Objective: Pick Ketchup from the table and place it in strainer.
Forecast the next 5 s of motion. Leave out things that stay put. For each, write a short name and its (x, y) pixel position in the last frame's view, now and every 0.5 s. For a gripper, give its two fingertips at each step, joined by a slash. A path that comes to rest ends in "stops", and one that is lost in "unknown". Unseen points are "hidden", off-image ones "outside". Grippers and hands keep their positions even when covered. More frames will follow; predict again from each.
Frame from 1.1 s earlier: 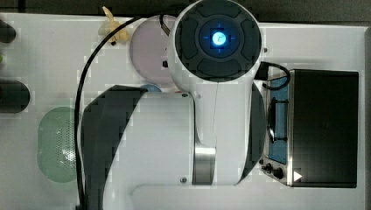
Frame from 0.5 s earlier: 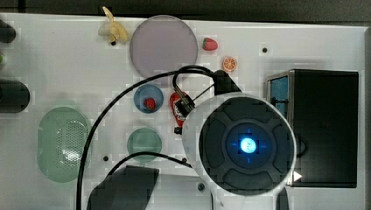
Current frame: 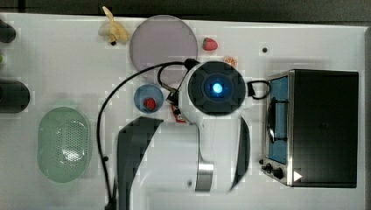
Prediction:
red ketchup bottle: (179, 110) (179, 110) (179, 110) (181, 108) (182, 107) (169, 99) (142, 95) (86, 115) (63, 128) (61, 134) (72, 137)
gripper: (212, 120)/(181, 104) (205, 113)/(177, 113) (199, 108)/(174, 111) (196, 116)/(173, 119) (193, 119)/(177, 120) (192, 123)/(173, 125) (157, 103)/(134, 106) (93, 125)/(71, 126) (55, 144)/(33, 143) (66, 145)/(42, 142) (77, 135)/(48, 129)

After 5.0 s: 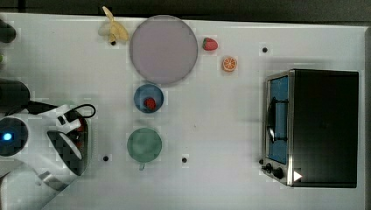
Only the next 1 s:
gripper: (77, 134)/(49, 128) (93, 127)/(62, 113) (152, 114)/(122, 87)

